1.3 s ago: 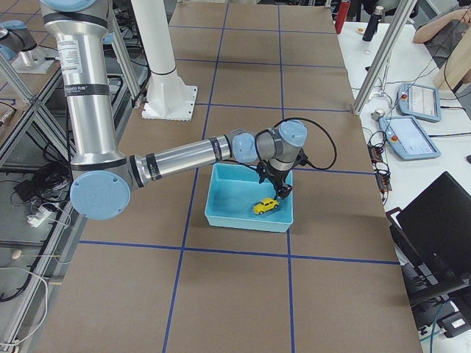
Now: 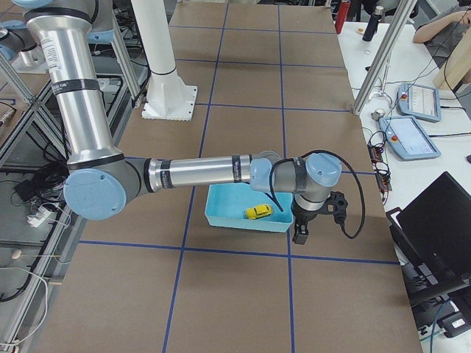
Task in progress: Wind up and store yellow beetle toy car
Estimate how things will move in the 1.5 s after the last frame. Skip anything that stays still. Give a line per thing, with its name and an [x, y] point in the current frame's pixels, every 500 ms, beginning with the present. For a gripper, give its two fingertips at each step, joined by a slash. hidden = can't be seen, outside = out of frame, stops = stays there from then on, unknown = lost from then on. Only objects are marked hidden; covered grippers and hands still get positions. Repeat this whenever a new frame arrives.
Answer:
robot's right gripper: [294, 215]/[294, 241] [290, 222]/[288, 247] [289, 224]/[286, 250] [288, 225]/[285, 251]

